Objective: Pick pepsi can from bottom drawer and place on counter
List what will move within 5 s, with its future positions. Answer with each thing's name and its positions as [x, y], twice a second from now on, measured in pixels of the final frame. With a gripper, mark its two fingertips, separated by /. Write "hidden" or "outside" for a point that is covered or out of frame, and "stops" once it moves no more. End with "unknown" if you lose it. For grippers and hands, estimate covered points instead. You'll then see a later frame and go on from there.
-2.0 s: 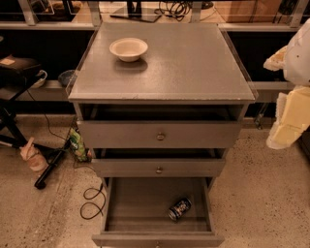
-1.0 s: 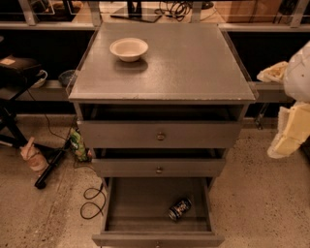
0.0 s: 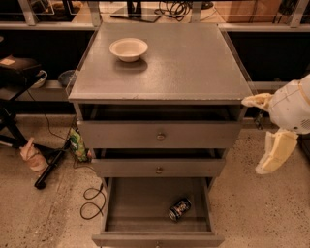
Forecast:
robot gripper with yellow fingers: [243, 102]/[258, 171] [238, 107]/[257, 175] [234, 112]/[256, 178] [232, 116]/[260, 181] [235, 117]/[272, 184] [231, 124]/[265, 189] [227, 136]/[253, 197] [225, 141]/[245, 200] [223, 146]/[238, 202] [224, 154]/[232, 212] [220, 156]/[222, 210]

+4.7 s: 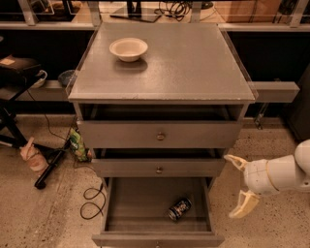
robot gripper with yellow fingers: [225, 157]/[231, 216] [217, 156]/[217, 208] [216, 157]/[213, 207] [216, 160]/[211, 209] [216, 166]/[208, 213] [213, 170]/[203, 213] [209, 173]/[200, 213] [205, 175]/[198, 214] [202, 176]/[199, 215] [199, 177]/[199, 216] [195, 179]/[198, 219]

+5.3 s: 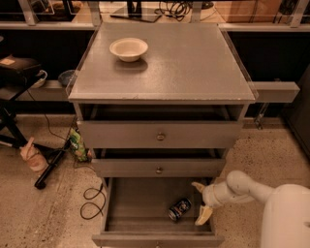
robot gripper with yellow fingers: [192, 184]/[196, 224] [193, 188]/[194, 227] [194, 189]/[191, 227] [193, 188]/[189, 224] [191, 187]/[187, 223] [188, 187]/[185, 223] [183, 187]/[183, 223] [181, 188]/[181, 224] [179, 189]/[179, 224] [178, 191]/[178, 222] [176, 198]/[176, 216]

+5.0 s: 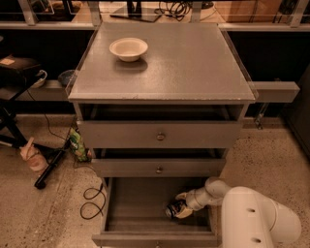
blue Pepsi can: [177, 208] [177, 210] [177, 213] [178, 213] [183, 211] [189, 212] [194, 210] [197, 211] [198, 208] [198, 203] [198, 198]
robot gripper with yellow fingers: [176, 198]/[176, 216] [176, 200]/[176, 217] [176, 203]/[176, 218] [177, 204]/[178, 219] [183, 201]/[184, 217] [189, 201]/[190, 219] [193, 201]/[195, 218] [196, 201]/[198, 220] [197, 198]/[199, 217] [197, 192]/[199, 213] [197, 187]/[199, 209]

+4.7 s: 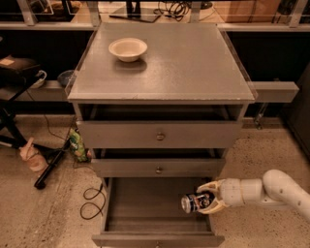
blue Pepsi can: [198, 201] [198, 197] [199, 190] [201, 180] [202, 168] [204, 165] [206, 156] [209, 142] [210, 118] [211, 94] [206, 88]
robot gripper with yellow fingers: [197, 190]/[199, 211] [197, 185]/[199, 208] [198, 178]/[200, 201] [199, 168]/[201, 192] [200, 155]/[203, 180] [201, 152]/[205, 176] [203, 143]/[207, 169] [207, 127]/[210, 155] [208, 104]/[211, 133] [209, 79]/[211, 108] [204, 74]/[207, 101]

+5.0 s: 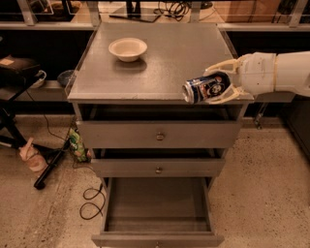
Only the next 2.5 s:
blue Pepsi can: [206, 88] [202, 85] [193, 77] [186, 68] [186, 68] [186, 63]
robot gripper with yellow fingers: [204, 74]/[207, 101] [200, 72]/[203, 99] [191, 63]/[194, 89] [184, 56]/[187, 80] [185, 56]/[187, 80] [183, 50]/[186, 75]

